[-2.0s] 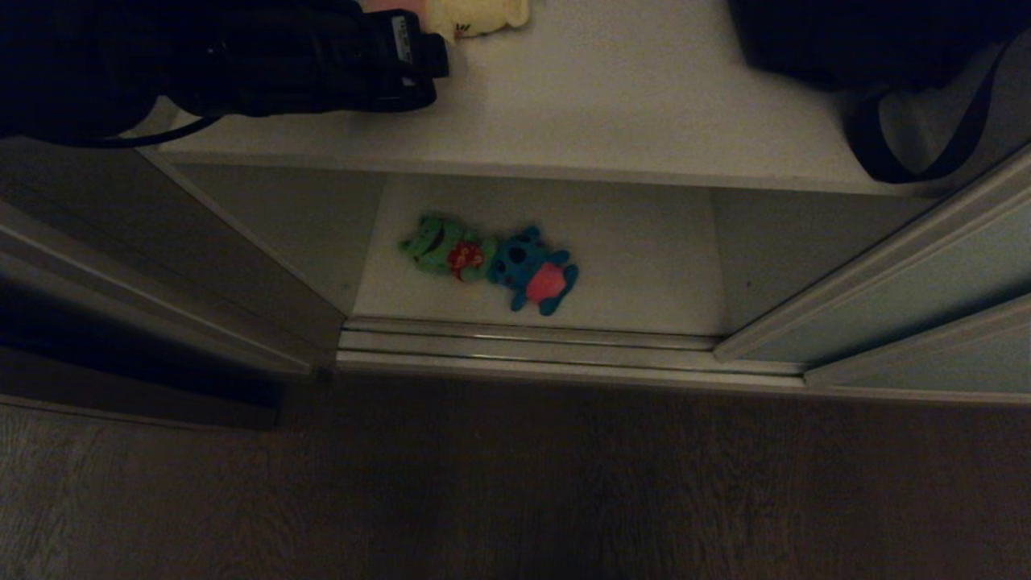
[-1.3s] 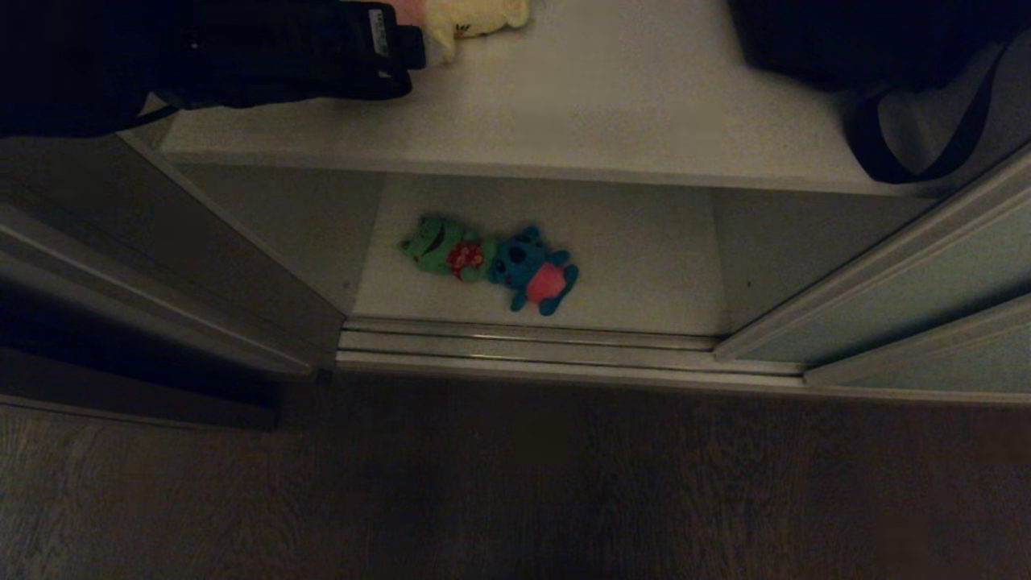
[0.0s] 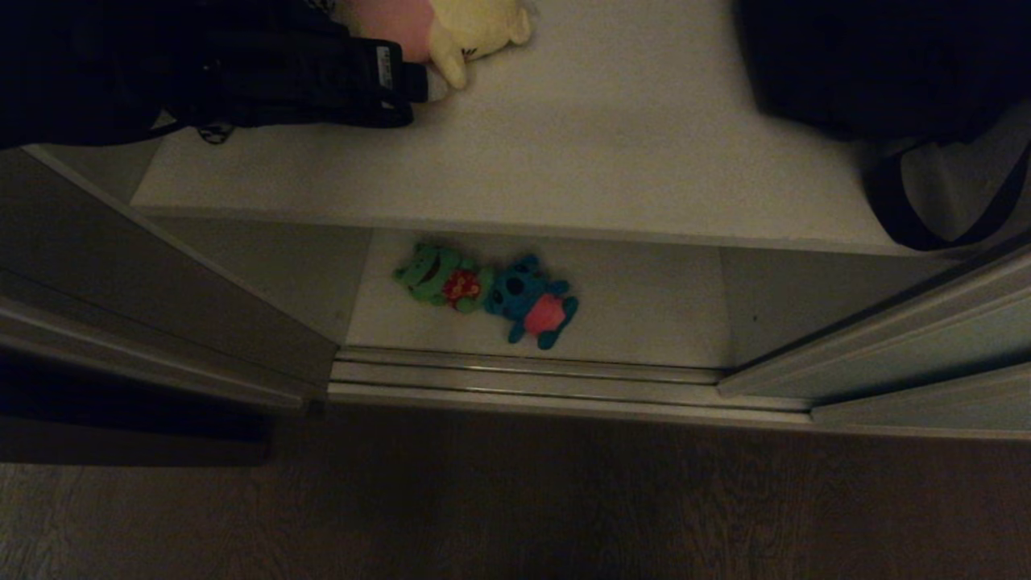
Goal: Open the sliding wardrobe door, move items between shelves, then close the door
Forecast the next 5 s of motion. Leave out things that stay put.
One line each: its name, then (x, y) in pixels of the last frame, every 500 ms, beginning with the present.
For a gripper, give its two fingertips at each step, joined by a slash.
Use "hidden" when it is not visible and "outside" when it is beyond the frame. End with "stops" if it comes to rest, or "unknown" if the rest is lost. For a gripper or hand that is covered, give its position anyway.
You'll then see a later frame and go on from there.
yellow plush bear with pink body: (433, 24) (431, 24) (428, 25) (426, 24) (421, 16) (417, 8) (413, 6) (405, 6) (382, 5) hidden hidden
robot's left gripper: (347, 73)/(438, 82) (357, 70)/(423, 75) (387, 74)/(392, 74) (380, 68)/(386, 69) (349, 27)/(355, 28) (330, 9)/(337, 9) (319, 5)/(326, 5) (325, 0)/(332, 0) outside outside (305, 108)/(312, 109)

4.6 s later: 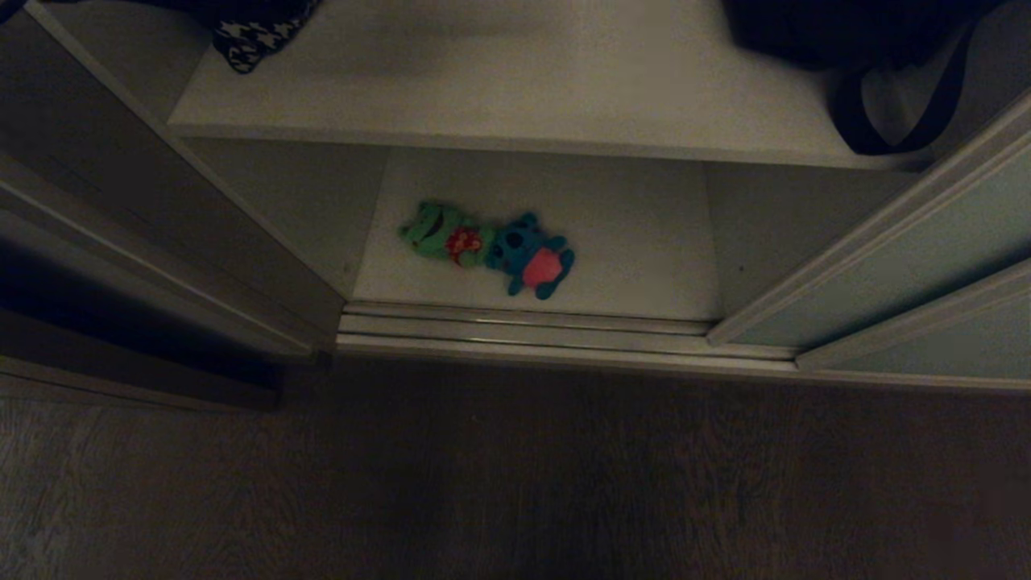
yellow plush bear with pink body: hidden hidden (409, 364) (497, 388) (567, 330) (595, 301) (625, 298) (625, 297) (623, 310) (612, 317) (609, 317)
robot's left gripper: outside (300, 164)/(306, 165) (305, 446)/(310, 450) (426, 412)/(431, 415) (505, 360)/(509, 362) (546, 329)/(551, 329) (583, 325)/(587, 325) (590, 304)/(593, 304) (590, 322)/(593, 323) (575, 327)/(579, 328) (572, 324)/(575, 325)

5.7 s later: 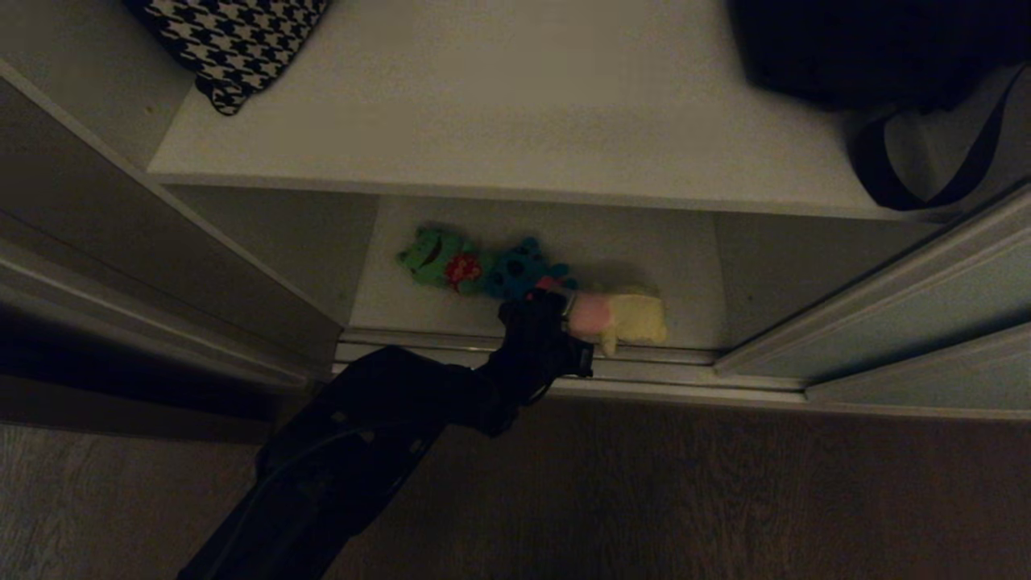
yellow plush bear with pink body: (614, 317) (614, 317) (607, 328) (605, 342) stops
robot's left gripper: (580, 328)/(583, 329) (580, 328)/(584, 330) (566, 334)/(598, 345) (558, 309)/(605, 323) (551, 306)/(588, 314) (571, 380)/(572, 380) (572, 413)/(572, 414) (573, 402)/(573, 403) (582, 357)/(582, 358) (580, 357)/(580, 358) (565, 386)/(566, 386)

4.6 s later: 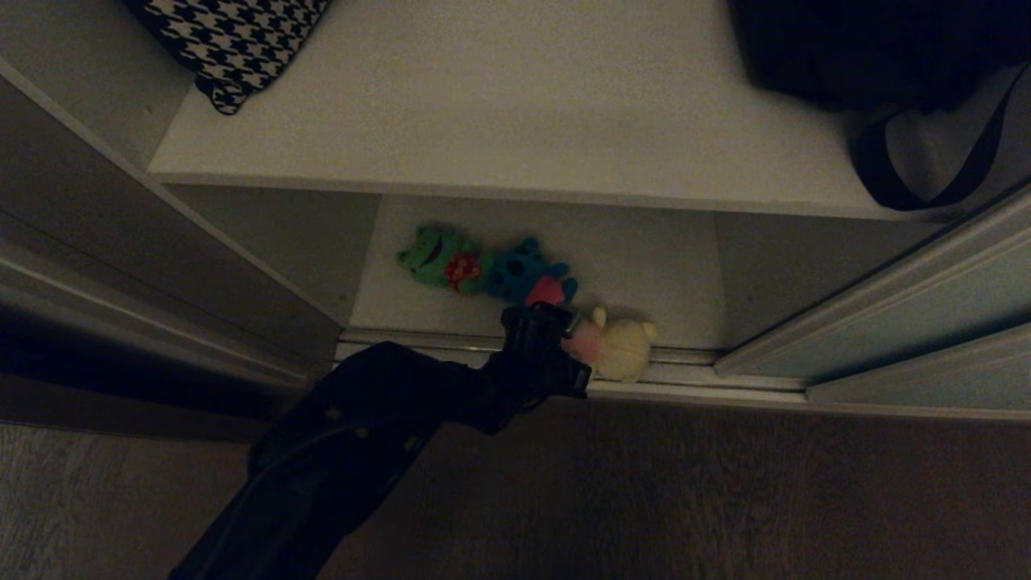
yellow plush bear with pink body: (604, 345) (604, 345) (606, 344) (607, 343) (607, 344) (606, 344) (606, 345) (606, 345) (609, 333) (614, 313) (617, 308)
robot's left gripper: (579, 355)/(580, 355) (564, 388)/(565, 389) (576, 357)/(577, 358) (579, 334)/(580, 334) (576, 321)/(576, 321) (550, 328)/(551, 329) (504, 381)/(505, 381) (442, 430)/(443, 430) (443, 448)/(444, 448) (450, 451)/(451, 452) (497, 427)/(498, 427)

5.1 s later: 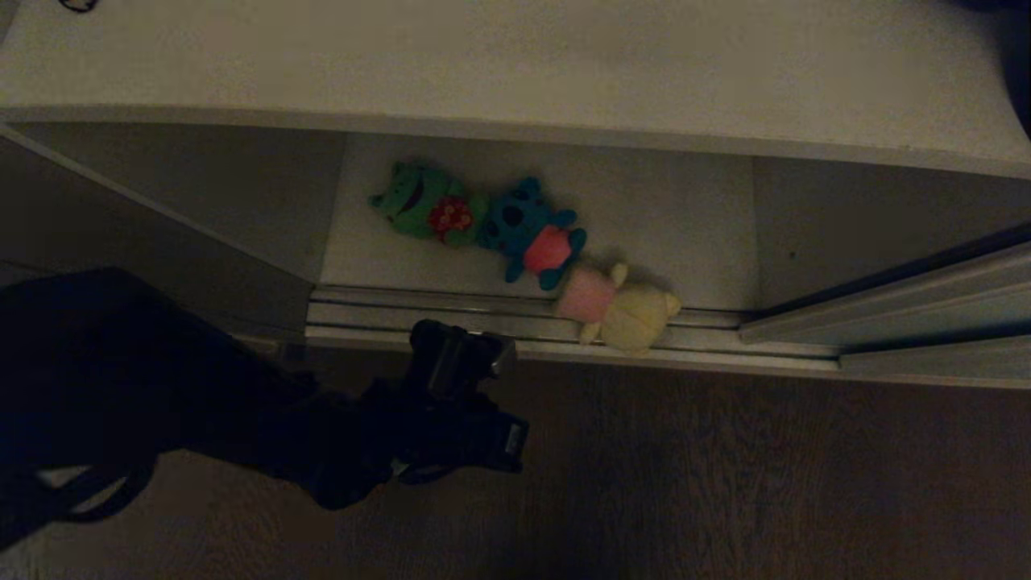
yellow plush bear with pink body: (617, 308) (617, 308) (618, 308) (623, 308) (626, 307) (635, 292) (640, 280) stops
robot's left gripper: (514, 421)/(515, 421) (566, 372)/(567, 372) (577, 312)/(578, 313) (575, 320)/(588, 323) (567, 320)/(608, 333) (570, 297)/(620, 312) (561, 282)/(614, 297) (551, 276)/(607, 287) (544, 280)/(603, 290) (590, 288)/(631, 293) (613, 335)/(613, 336)

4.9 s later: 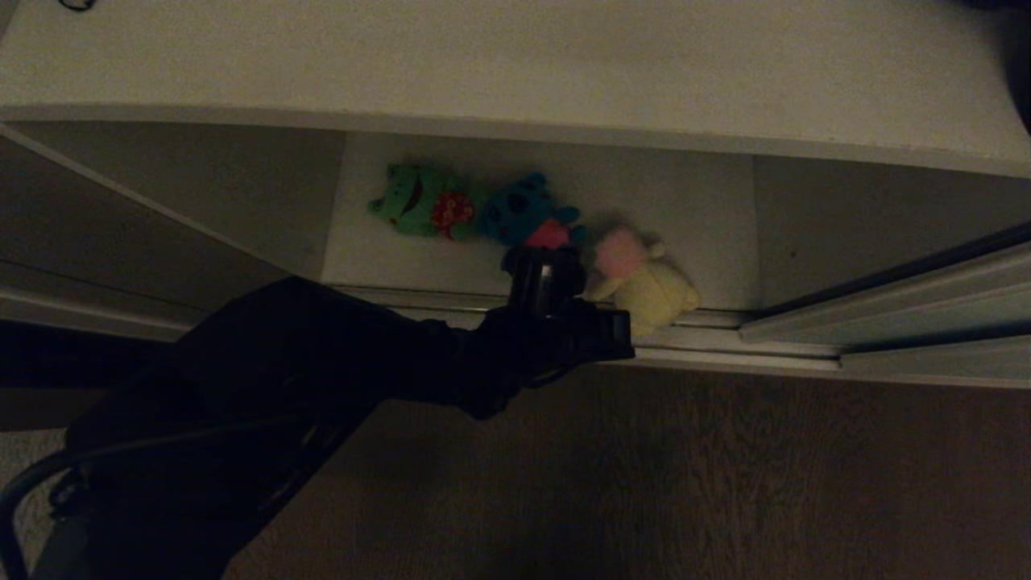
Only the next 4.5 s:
robot's left gripper: (622, 316)/(624, 316) (561, 368)/(562, 368) (470, 416)/(471, 416) (376, 450)/(378, 450) (212, 452)/(214, 452) (22, 502)/(25, 502) (38, 567)/(40, 567) outside outside outside

